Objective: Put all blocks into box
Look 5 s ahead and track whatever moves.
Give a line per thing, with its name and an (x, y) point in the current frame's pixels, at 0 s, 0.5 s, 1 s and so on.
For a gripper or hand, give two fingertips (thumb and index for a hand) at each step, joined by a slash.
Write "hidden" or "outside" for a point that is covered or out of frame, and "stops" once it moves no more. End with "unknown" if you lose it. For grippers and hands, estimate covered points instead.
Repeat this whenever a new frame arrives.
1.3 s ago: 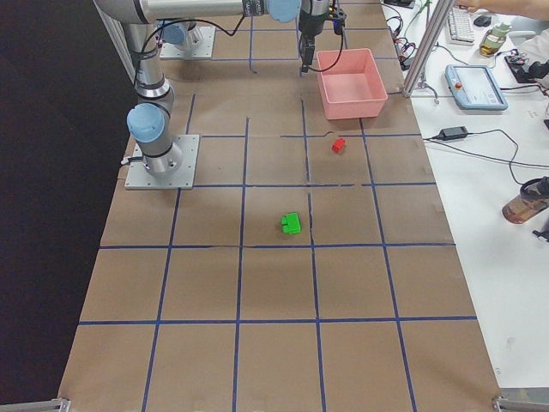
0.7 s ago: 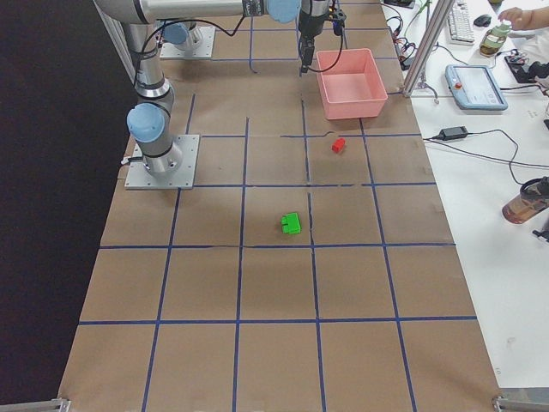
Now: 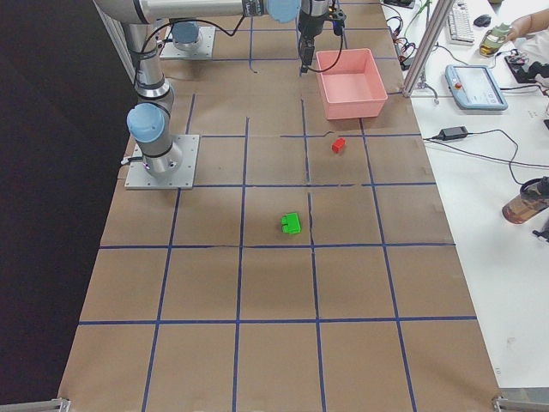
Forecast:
blue block: hidden hidden hidden hidden hidden (280, 3) (298, 7) (323, 17) (337, 35) (343, 51) (342, 65)
robot's left gripper: outside outside outside outside/(280, 5) (281, 6)/(277, 13) (281, 7)/(280, 10) (304, 4)/(300, 7) (332, 21)/(327, 24) (348, 37)/(344, 41) (347, 53)/(344, 57) (351, 43)/(345, 51)
robot's right gripper: (303, 56)/(304, 73) (305, 59)/(305, 76) (307, 63)/(306, 80) (312, 79)/(314, 98) (318, 131)/(325, 153) (313, 181)/(321, 205) (304, 203)/(310, 227) (292, 211)/(294, 233) (288, 214)/(290, 237) (287, 218)/(289, 235) (290, 218)/(292, 234)

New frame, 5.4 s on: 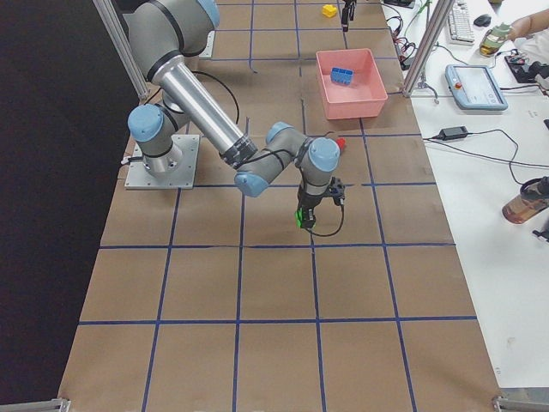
green block: (304, 218) (320, 166) (336, 114) (347, 78) hidden hidden hidden hidden hidden hidden hidden
yellow block: (329, 10) hidden hidden hidden hidden hidden hidden (342, 13) (347, 35) (344, 58) (342, 64)
robot's left gripper: (349, 18)/(344, 27) outside/(333, 5) outside/(324, 6) (332, 4)/(324, 12) (332, 9)/(324, 17) (333, 12)/(326, 18) (334, 9)/(328, 14) (342, 15)/(338, 21) (346, 38)/(344, 45) (343, 55)/(340, 65) (336, 38)/(333, 50)
robot's right gripper: (306, 203)/(309, 220) (331, 150)/(334, 165) (340, 96)/(341, 108) (346, 73)/(347, 83) (344, 84)/(345, 94) (350, 78)/(352, 92) (355, 73)/(357, 88) (361, 96)/(369, 112) (350, 121)/(363, 135) (342, 138)/(356, 151) (343, 141)/(353, 150)

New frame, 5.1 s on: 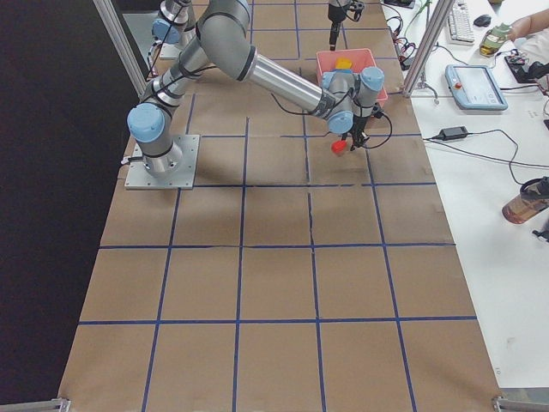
red block: (339, 147) (339, 147) (343, 144) (357, 125) (360, 93) (354, 71) (345, 83) (341, 87) stops
human hand: (510, 38)/(505, 33) (510, 38)/(505, 33) (489, 19)/(477, 13) (471, 11)/(459, 5) (467, 12)/(454, 6) stops
robot's left gripper: (334, 35)/(331, 48) (309, 9)/(305, 21) outside/(291, 2) outside outside outside outside outside outside outside outside
robot's right gripper: (343, 141)/(353, 150) (340, 141)/(348, 149) (342, 143)/(346, 147) (360, 127)/(365, 131) (370, 82)/(373, 87) (360, 68)/(362, 73) (356, 79)/(357, 86) (355, 67)/(359, 83) (344, 60)/(348, 77) (317, 53)/(320, 70) (300, 58)/(301, 75)

